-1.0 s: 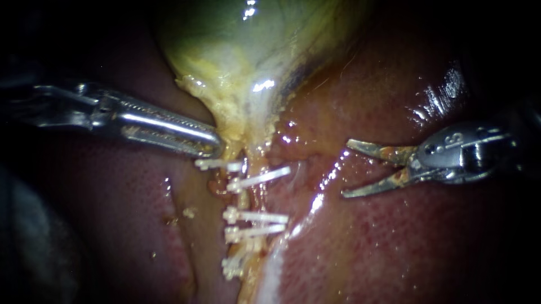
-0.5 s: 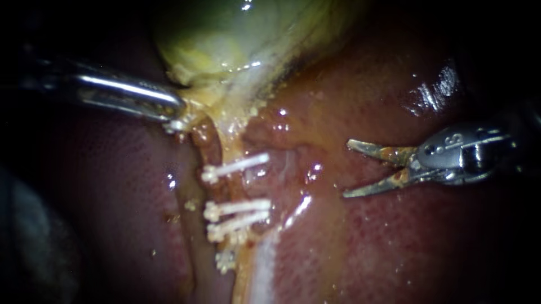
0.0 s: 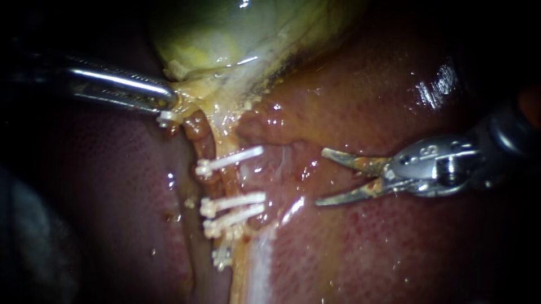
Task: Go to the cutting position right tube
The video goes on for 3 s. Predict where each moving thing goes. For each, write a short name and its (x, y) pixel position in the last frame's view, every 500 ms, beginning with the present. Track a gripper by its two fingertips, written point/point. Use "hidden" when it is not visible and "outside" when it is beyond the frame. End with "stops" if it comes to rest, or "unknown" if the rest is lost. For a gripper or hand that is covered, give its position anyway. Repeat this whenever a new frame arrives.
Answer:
pale clipped tissue tube: (233, 201) (233, 201) (233, 201) (232, 202) (228, 203) (225, 205) (221, 206)
long white surgical clip: (230, 160) (230, 160) (230, 160) (226, 161) (218, 163) (213, 165) (208, 167)
long white surgical clip: (233, 203) (233, 203) (233, 203) (230, 204) (223, 208) (219, 210) (216, 213)
long white surgical clip: (234, 220) (234, 220) (234, 220) (232, 220) (227, 221) (222, 223) (218, 225)
right gripper: (322, 152)/(315, 203) (269, 160)/(258, 206) (240, 164)/(229, 204) (207, 168)/(199, 207) (170, 170)/(171, 210) (156, 174)/(160, 218) (142, 177)/(149, 226)

